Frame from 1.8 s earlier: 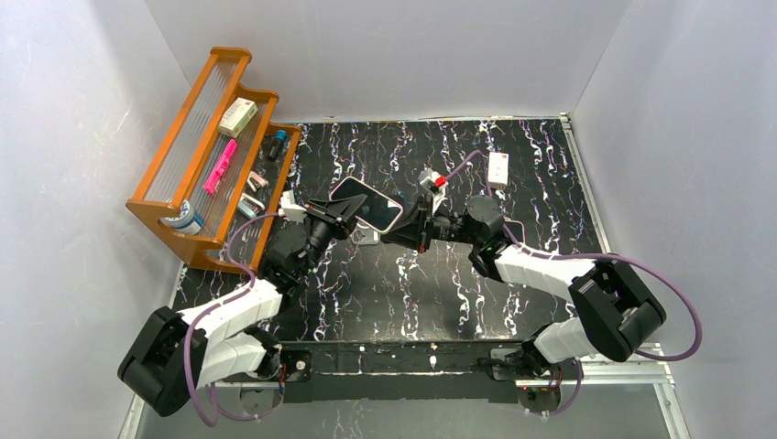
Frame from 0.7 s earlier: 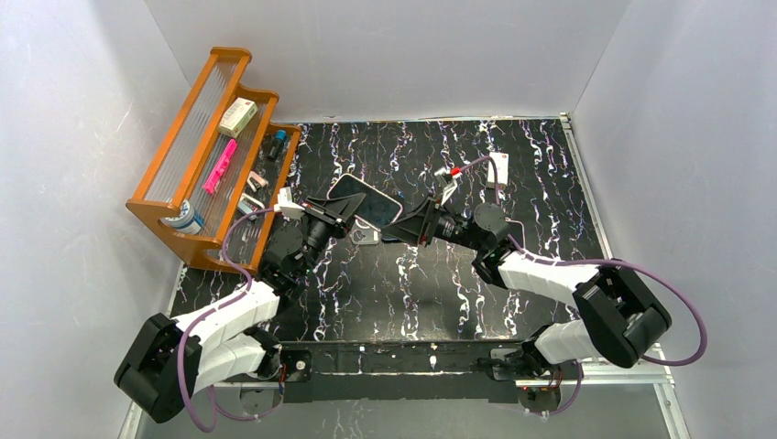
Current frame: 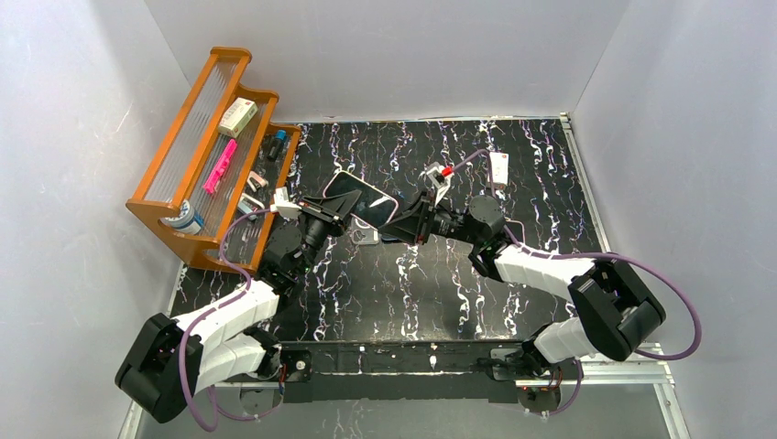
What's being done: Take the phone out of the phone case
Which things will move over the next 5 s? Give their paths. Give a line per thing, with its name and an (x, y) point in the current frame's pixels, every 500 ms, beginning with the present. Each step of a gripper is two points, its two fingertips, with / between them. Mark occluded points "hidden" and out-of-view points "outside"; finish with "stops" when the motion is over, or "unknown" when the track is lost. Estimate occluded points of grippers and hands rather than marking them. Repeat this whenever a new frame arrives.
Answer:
black smartphone: (361, 199) (361, 201) (362, 203) (366, 207) (369, 212) (369, 216) (367, 218) stops
beige phone case: (361, 199) (361, 201) (362, 203) (366, 207) (369, 212) (369, 216) (367, 218) stops
robot's left gripper: (361, 194)/(361, 193) (358, 193)/(358, 192) (364, 195)/(364, 194) (367, 201)/(367, 200) (373, 209)/(374, 209) stops
robot's right gripper: (379, 228)/(381, 224) (377, 231)/(379, 226) (383, 222)/(384, 222) (396, 239)/(402, 226) (392, 244)/(393, 228) (387, 247)/(386, 237) (383, 253)/(382, 247) (372, 251)/(371, 248) (380, 263)/(379, 242) (374, 264)/(372, 248) (374, 262)/(372, 248)

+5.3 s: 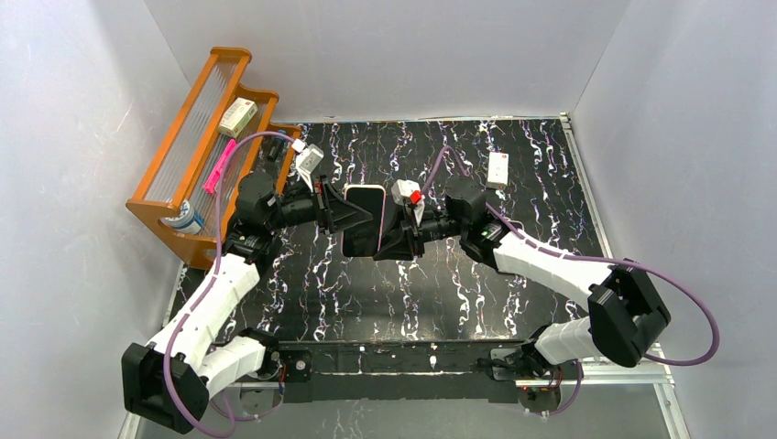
black smartphone: (364, 221) (366, 220) (367, 215) (367, 204) (368, 207) (365, 204) (365, 200) (366, 198) (372, 202) (380, 198) (393, 182)
beige phone case: (364, 221) (366, 220) (367, 215) (367, 204) (368, 207) (365, 204) (365, 200) (366, 198) (372, 202) (380, 198) (393, 181)
robot's left gripper: (371, 213)/(371, 214) (373, 213)/(373, 214) (378, 210)/(378, 211) (375, 195)/(376, 196) (371, 195)/(372, 195) (368, 193)/(369, 193) (369, 187)/(369, 187) (369, 187)/(370, 186) (378, 193)/(378, 192) (381, 192)/(382, 192) (375, 210)/(383, 212)
robot's right gripper: (373, 258)/(372, 250) (374, 258)/(372, 250) (374, 249)/(373, 242) (374, 228)/(375, 222) (392, 229)/(407, 206) (392, 233)/(402, 227) (389, 230)/(392, 229) (390, 227)/(391, 227) (387, 222)/(387, 221) (387, 217)/(387, 217) (406, 197)/(405, 197)

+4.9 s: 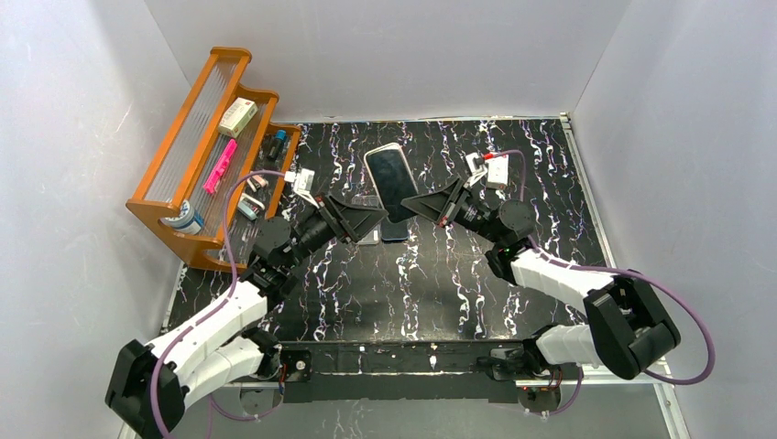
black smartphone: (392, 183) (396, 180) (396, 179) (397, 179) (399, 181) (397, 193) (405, 212) (412, 252) (406, 278) (404, 278) (398, 280)
beige phone case: (392, 182) (396, 179) (396, 178) (397, 178) (394, 177) (376, 181) (358, 213) (364, 265) (365, 282) stops
robot's left gripper: (378, 208)/(385, 209) (379, 220)/(389, 220) (384, 221)/(394, 221) (385, 217)/(395, 217) (395, 204)/(400, 203) (392, 205)/(393, 205) (355, 228)/(356, 228) (356, 299)/(357, 298) (358, 301)/(367, 298) (352, 299)/(372, 290) (354, 290)/(374, 282)
robot's right gripper: (402, 201)/(402, 201) (406, 196)/(406, 196) (406, 196)/(406, 197) (406, 197)/(406, 197) (408, 199)/(408, 199) (407, 208)/(407, 208) (414, 225)/(415, 225) (423, 275)/(424, 276) (412, 284)/(417, 289) (402, 286)/(423, 297) (393, 300)/(416, 303)

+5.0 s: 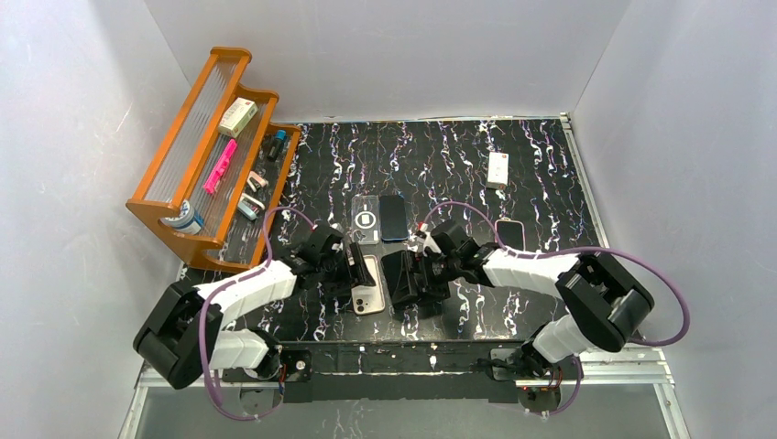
phone in pink case: (510, 247) (510, 247) (510, 247) (510, 247) (510, 247) (510, 247) (510, 247) (510, 247) (508, 246) (491, 250) (486, 251)
robot's left gripper: (354, 291)/(374, 282) (357, 273)/(376, 265) (346, 282)/(365, 273) (355, 277)/(373, 267) (353, 278)/(371, 268) (337, 271)/(363, 260) (354, 261)/(379, 250) (343, 258)/(371, 248) (325, 239)/(356, 231) stops
robot's right gripper: (393, 300)/(417, 303) (388, 297)/(412, 299) (392, 291)/(418, 290) (391, 268)/(416, 268) (382, 260)/(406, 260) (413, 256)/(440, 258) (474, 221)/(505, 232) (499, 225)/(528, 240) (492, 232)/(522, 244) (472, 242)/(503, 249) (468, 250)/(499, 254)

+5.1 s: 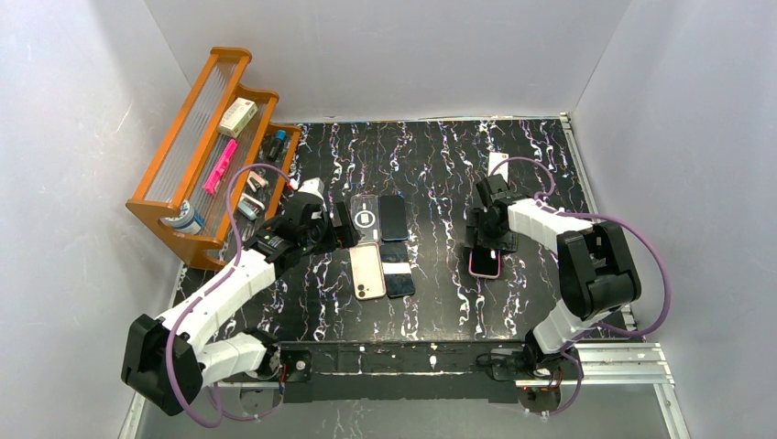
phone in pink case: (486, 251) (472, 251) (439, 241) (419, 240) (406, 244) (404, 243) (390, 239) (374, 227) (375, 216) stops
robot's left gripper: (328, 242)/(358, 234) (340, 244)/(369, 236) (359, 240)/(385, 229) (381, 236)/(405, 225) (396, 238)/(416, 227) (407, 231)/(409, 230) (391, 225)/(392, 225) (371, 209)/(371, 208) (373, 201)/(373, 200) stops
robot's right gripper: (470, 251)/(499, 254) (456, 251)/(484, 253) (425, 241)/(451, 238) (405, 247)/(428, 236) (393, 252)/(414, 237) (389, 251)/(410, 236) (388, 247)/(408, 231) (402, 240)/(416, 235) (396, 241)/(400, 239) (394, 241)/(395, 239) (390, 245)/(390, 245)

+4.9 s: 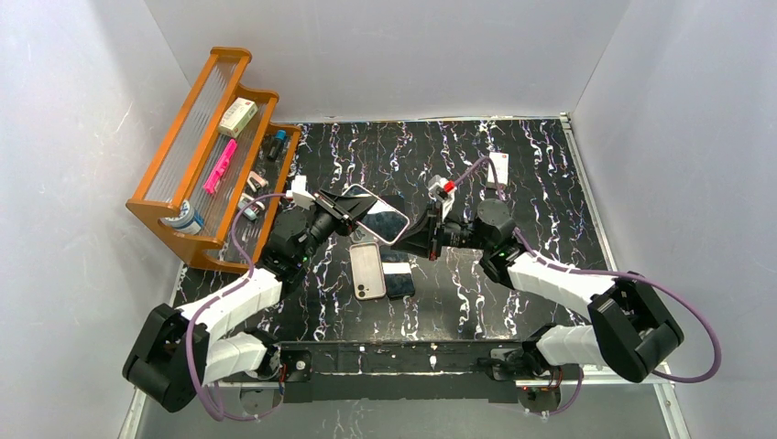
phone in pink case: (375, 215) (374, 213) (373, 211) (370, 210) (367, 209) (365, 210) (367, 215) (362, 214) (361, 220) stops
robot's left gripper: (376, 200)/(376, 199) (376, 200)/(376, 199) (374, 196)/(374, 195) (371, 196)/(371, 195) (368, 193)/(368, 192) (366, 193)/(366, 192) (367, 200)/(367, 199) (371, 201)/(372, 201) (374, 210)/(374, 210) (376, 215)/(377, 216) (376, 216)/(376, 216)
robot's right gripper: (391, 245)/(391, 244) (390, 251)/(392, 244) (388, 242)/(390, 236) (386, 238)/(387, 236) (383, 238)/(385, 233) (379, 240)/(381, 235) (391, 235)/(395, 227) (391, 257)/(395, 240) (380, 252)/(379, 233) (376, 255)/(375, 245) (377, 260)/(375, 247)

